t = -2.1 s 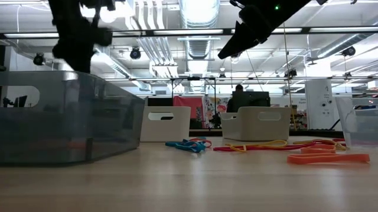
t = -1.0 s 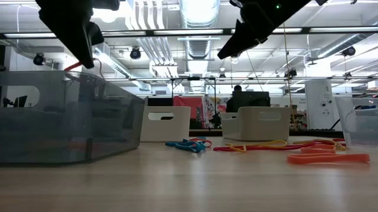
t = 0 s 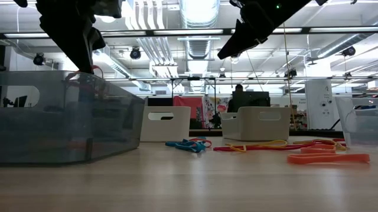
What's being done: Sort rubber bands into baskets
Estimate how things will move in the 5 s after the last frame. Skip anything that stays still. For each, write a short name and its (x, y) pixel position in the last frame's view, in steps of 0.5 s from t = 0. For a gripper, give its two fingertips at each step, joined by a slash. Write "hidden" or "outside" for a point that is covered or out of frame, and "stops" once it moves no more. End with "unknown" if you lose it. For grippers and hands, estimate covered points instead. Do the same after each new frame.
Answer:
red rubber band: (86, 82) (83, 127) (83, 145) stops
robot's left gripper: (89, 74)/(89, 74) (90, 75)/(88, 73) (93, 76)/(89, 72) (94, 71)/(89, 68) (100, 48)/(96, 46) (101, 62)/(99, 61) (114, 67)/(112, 66) (116, 68)/(114, 67) (118, 68)/(116, 68) stops
robot's right gripper: (218, 57)/(219, 57) (218, 57)/(219, 57) (218, 58)/(220, 58) (218, 58)/(220, 58) (217, 56)/(219, 57) (215, 53)/(217, 55) (195, 54)/(198, 56) (203, 99)/(204, 100) (206, 134)/(206, 132) (201, 145)/(201, 143) (200, 145)/(200, 145)

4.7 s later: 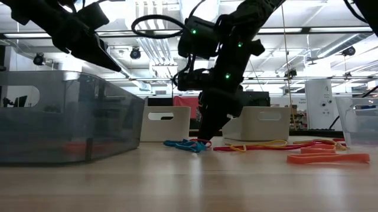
teal rubber band: (181, 143) (184, 144) (210, 99) (247, 63) (288, 62) (338, 90) (363, 112) (367, 124) (369, 132) stops
robot's left gripper: (119, 69)/(117, 69) (119, 70)/(117, 69) (130, 51)/(127, 48) (139, 63)/(136, 60) (148, 64)/(145, 61) (148, 62)/(144, 58) (147, 62)/(144, 59) (147, 62)/(144, 59) (147, 63)/(143, 60) (146, 63)/(143, 60) (144, 63)/(140, 58)
robot's right gripper: (200, 146)/(200, 144) (201, 141)/(201, 141) (213, 94)/(213, 94) (261, 53)/(261, 53) (302, 55)/(302, 55) (366, 82)/(366, 82) outside outside outside (315, 38)/(316, 46) (273, 50)/(274, 55)

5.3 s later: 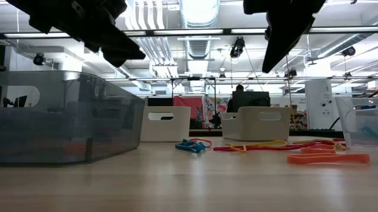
yellow rubber band: (256, 145) (256, 145) (256, 145) (256, 145) (256, 145) (256, 145) (256, 145) (256, 146) (255, 146) (252, 132) (247, 108)
robot's left gripper: (142, 55)/(137, 49) (149, 50)/(144, 44) (134, 59)/(129, 53) (126, 70)/(120, 67) (130, 61)/(125, 61) (138, 57)/(135, 57) (144, 59)/(142, 59) (145, 58)/(142, 58) (144, 60)/(142, 60) stops
robot's right gripper: (265, 68)/(264, 72) (237, 62)/(234, 66) (236, 81)/(235, 83) (267, 106)/(263, 106) (265, 107)/(263, 109) (285, 86)/(286, 91) (266, 108)/(266, 112) (271, 146)/(270, 147) (273, 157)/(272, 157) (256, 118)/(256, 118) (244, 77)/(244, 77)

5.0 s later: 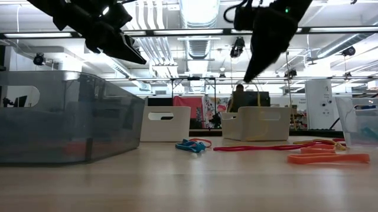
yellow rubber band: (247, 110) (240, 84) (246, 93) (243, 104) hidden hidden hidden hidden hidden hidden hidden
robot's left gripper: (144, 62)/(141, 62) (144, 61)/(142, 61) (143, 62)/(141, 61) (141, 65)/(139, 64) (140, 67)/(138, 65) (130, 75)/(128, 73) (86, 46)/(81, 36) outside outside outside outside
robot's right gripper: (245, 79)/(245, 79) (233, 50)/(233, 50) (243, 75)/(243, 75) (244, 90)/(244, 90) (246, 92)/(249, 92) (237, 85)/(240, 85) (228, 77)/(230, 78) (224, 76)/(225, 76) (216, 70)/(218, 71) stops

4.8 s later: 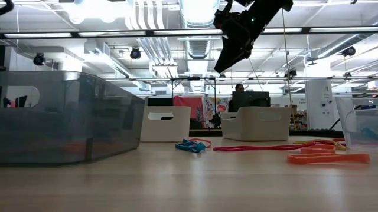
thin dark rubber band: hidden hidden hidden (18, 31) (49, 24) (99, 28) hidden hidden hidden hidden hidden
robot's left gripper: outside outside outside outside (68, 2)/(68, 2) outside (141, 19)/(141, 19) (164, 63)/(164, 63) (162, 80)/(162, 80) (152, 80)/(154, 81) (110, 77)/(110, 73)
robot's right gripper: (216, 70)/(218, 71) (216, 71)/(218, 72) (216, 71)/(218, 72) (216, 71)/(218, 72) (216, 71)/(217, 71) (213, 68)/(214, 69) (214, 69)/(215, 69) (216, 58)/(218, 59) (219, 61)/(220, 62) (220, 62)/(221, 63) (220, 64)/(222, 65)

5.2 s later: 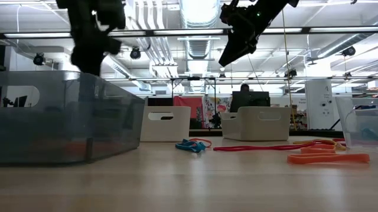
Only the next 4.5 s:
robot's left gripper: (92, 87)/(95, 85) (43, 124)/(48, 126) (48, 137)/(52, 138) (54, 140)/(55, 140) (67, 123)/(67, 123) (53, 133)/(54, 133) (53, 137)/(57, 138) (55, 140)/(55, 140) (72, 125)/(72, 125) (95, 68)/(95, 68)

